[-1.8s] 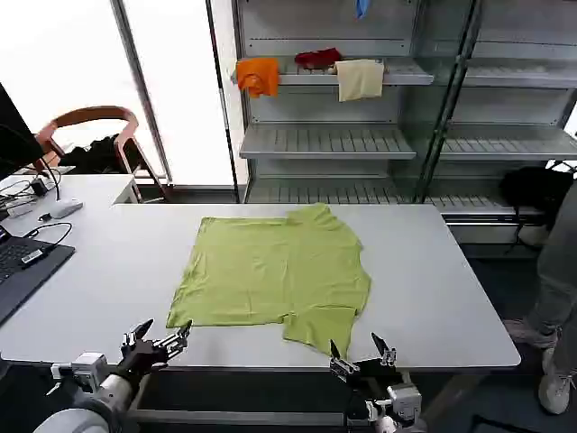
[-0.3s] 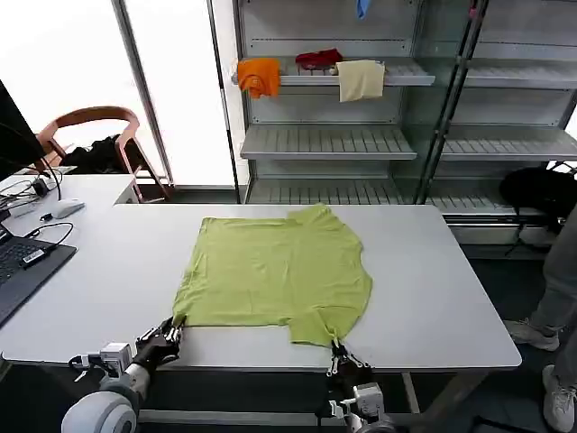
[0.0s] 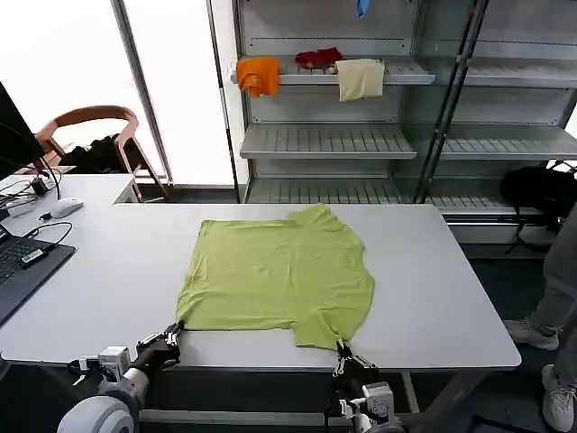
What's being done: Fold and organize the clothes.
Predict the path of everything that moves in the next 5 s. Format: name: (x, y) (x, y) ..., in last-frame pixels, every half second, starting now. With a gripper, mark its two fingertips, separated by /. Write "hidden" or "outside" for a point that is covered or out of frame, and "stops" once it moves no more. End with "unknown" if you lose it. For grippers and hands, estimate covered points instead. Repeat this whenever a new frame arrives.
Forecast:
green t-shirt: (280, 276) (283, 268) (283, 256) (281, 254) (280, 253) (280, 253) (280, 253) (281, 254) (282, 257) (275, 271) (267, 292)
robot's left gripper: (183, 321)/(183, 321) (186, 293)/(186, 293) (185, 266)/(185, 266) (188, 261)/(192, 261) (176, 261)/(205, 259) (171, 265)/(201, 264) (176, 275)/(205, 274) (192, 284)/(192, 284) (194, 285)/(194, 285) (179, 296)/(179, 296) (133, 327)/(168, 326)
robot's right gripper: (340, 330)/(340, 330) (343, 290)/(343, 290) (333, 263)/(333, 263) (324, 242)/(329, 242) (321, 233)/(350, 230) (345, 248)/(375, 245) (357, 272)/(370, 271) (363, 280)/(363, 280) (364, 283)/(364, 283) (362, 300)/(362, 300) (342, 333)/(378, 329)

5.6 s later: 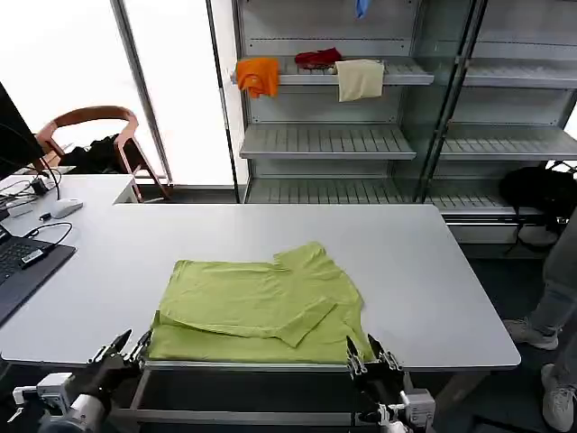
green t-shirt: (261, 309) (261, 309) (261, 309) (261, 309) (259, 308) (258, 306) (257, 307) (257, 309) (259, 320) stops
robot's left gripper: (124, 330)/(161, 327) (150, 283)/(183, 283) (167, 260)/(195, 263) (169, 258)/(192, 260) (182, 263)/(182, 263) (183, 264)/(183, 264) (178, 253)/(178, 253) (178, 266)/(178, 266) (176, 286)/(176, 286) (161, 294)/(190, 301) (153, 293)/(184, 297)
robot's right gripper: (336, 326)/(373, 322) (310, 272)/(343, 266) (305, 250)/(333, 245) (311, 248)/(335, 244) (320, 253)/(320, 253) (320, 252)/(320, 252) (323, 244)/(323, 244) (331, 263)/(331, 263) (334, 290)/(334, 290) (325, 305)/(356, 297) (332, 280)/(365, 274)

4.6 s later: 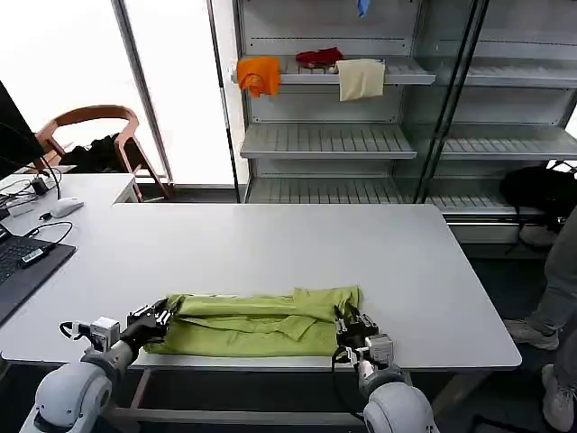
green t-shirt: (261, 324) (261, 324) (261, 324) (261, 324) (259, 324) (228, 320) (209, 321) (203, 321) (203, 321) (177, 316) (131, 309)
robot's left gripper: (161, 295)/(190, 303) (151, 293)/(182, 296) (158, 311)/(168, 310) (170, 312)/(170, 312) (169, 309)/(169, 309) (126, 293)/(126, 293) (88, 298)/(123, 296) (110, 307)/(110, 307) (119, 308)/(119, 308) (91, 289)/(91, 289) (36, 264)/(36, 264)
robot's right gripper: (327, 305)/(358, 297) (333, 271)/(366, 266) (335, 234)/(369, 231) (338, 232)/(371, 229) (341, 231)/(374, 227) (341, 233)/(375, 229) (343, 238)/(376, 234) (341, 237)/(374, 233) (341, 238)/(374, 234) (342, 242)/(375, 238) (345, 244)/(378, 241)

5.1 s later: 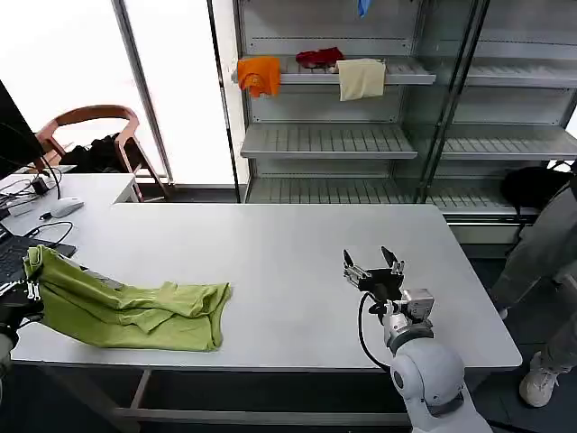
green t-shirt: (124, 308) (151, 312) (174, 315) (177, 316) (179, 316) stops
robot's left gripper: (39, 264)/(39, 264) (147, 280)/(147, 280) (205, 292)/(206, 292) (206, 292)/(237, 298) (226, 302)/(257, 307) (170, 274)/(202, 276) (105, 289)/(138, 285) (114, 304)/(146, 298) (135, 310)/(149, 307) (148, 310)/(149, 310) (148, 308)/(148, 308)

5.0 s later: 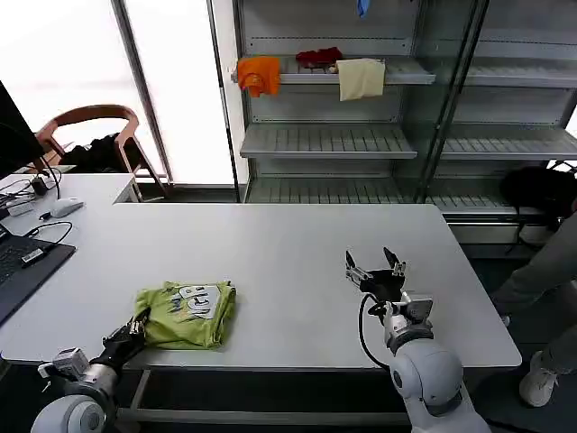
green t-shirt: (182, 316) (110, 294) (72, 266) (144, 282) (189, 293) (192, 294) stops
robot's left gripper: (148, 308)/(148, 308) (71, 272)/(72, 272) (54, 230)/(55, 230) (184, 273)/(189, 277) (224, 269)/(251, 288) (204, 251)/(236, 265) (171, 253)/(205, 260) (164, 259)/(197, 264) (162, 262)/(195, 266) (164, 266)/(197, 270) (166, 267)/(199, 272)
robot's right gripper: (347, 246)/(380, 242) (347, 245)/(380, 241) (352, 249)/(385, 245) (360, 253)/(393, 250) (347, 255)/(380, 251) (284, 277)/(314, 276) (226, 291)/(255, 294) (240, 295)/(240, 295) (237, 290)/(237, 290) (243, 269)/(243, 269) (231, 273)/(258, 279)

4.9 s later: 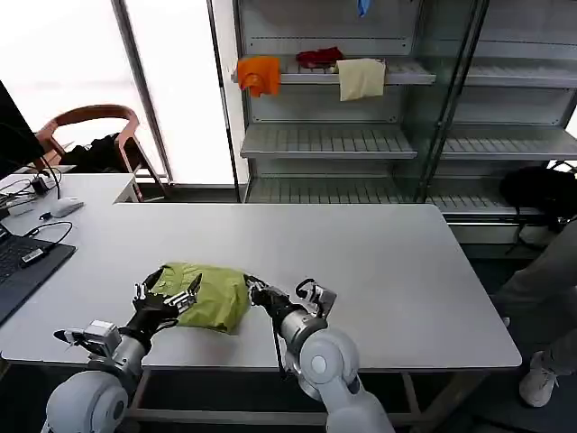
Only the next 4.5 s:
green t-shirt: (196, 296) (196, 296) (196, 296) (201, 293) (206, 291) (240, 288) (276, 288) (292, 289) (296, 289) (299, 289)
robot's left gripper: (167, 267)/(200, 272) (162, 269)/(195, 273) (159, 271)/(192, 275) (161, 274)/(195, 278) (161, 277)/(195, 281) (167, 279)/(201, 283) (169, 280)/(202, 283) (167, 280)/(201, 283) (167, 277)/(200, 279) (166, 266)/(198, 264)
robot's right gripper: (232, 269)/(259, 276) (232, 284)/(260, 288) (227, 295)/(249, 295) (228, 302)/(228, 302) (234, 283)/(234, 283) (263, 266)/(263, 266) (310, 273)/(310, 273) (328, 274)/(328, 274) (322, 276)/(348, 277) (367, 263)/(398, 258)

